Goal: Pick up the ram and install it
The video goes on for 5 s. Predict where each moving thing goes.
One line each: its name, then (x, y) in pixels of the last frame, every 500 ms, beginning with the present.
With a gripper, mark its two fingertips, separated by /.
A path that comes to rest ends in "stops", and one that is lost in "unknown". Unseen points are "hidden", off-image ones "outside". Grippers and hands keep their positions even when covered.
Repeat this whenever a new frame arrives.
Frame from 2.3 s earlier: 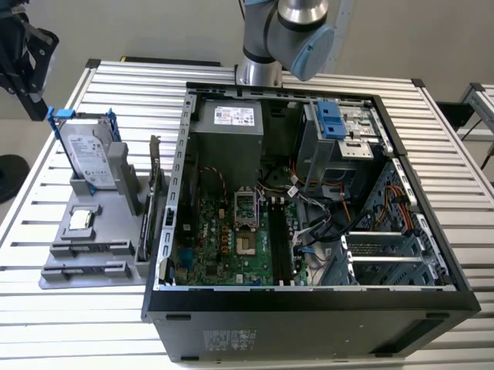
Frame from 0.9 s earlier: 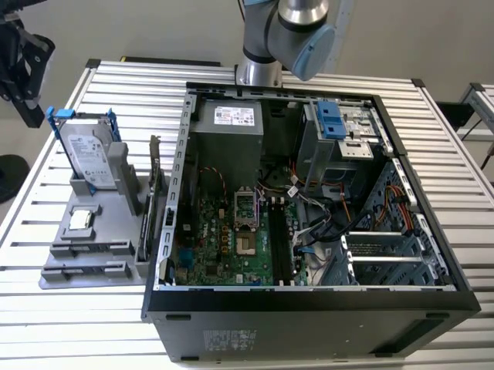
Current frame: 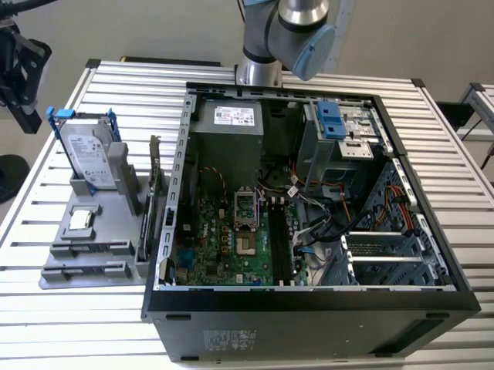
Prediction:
black robot gripper: (29, 132)/(34, 132) (26, 136)/(32, 136) (24, 139)/(29, 139) (22, 142)/(27, 142) (20, 145)/(25, 146) (18, 148)/(24, 149) (17, 150)/(22, 152) (15, 153)/(21, 154) (13, 156)/(19, 157) (12, 159)/(17, 160) (10, 161)/(16, 163)

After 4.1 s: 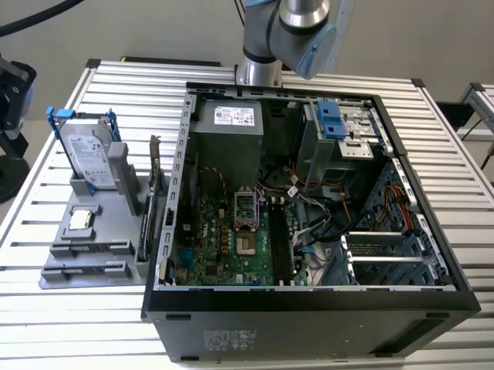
black robot gripper: (13, 156)/(19, 158) (12, 159)/(17, 161) (10, 162)/(15, 163) (8, 164)/(14, 166) stops

